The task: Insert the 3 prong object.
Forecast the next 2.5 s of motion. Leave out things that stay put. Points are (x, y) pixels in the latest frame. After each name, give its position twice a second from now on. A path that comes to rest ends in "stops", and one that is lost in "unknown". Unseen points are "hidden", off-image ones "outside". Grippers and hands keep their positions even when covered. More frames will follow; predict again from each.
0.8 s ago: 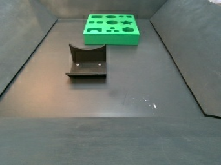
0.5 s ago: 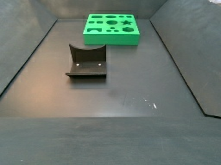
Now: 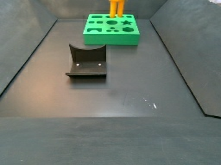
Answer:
orange three-prong object: (117, 3) (116, 8) (115, 13) (114, 15) (113, 16) (113, 17)

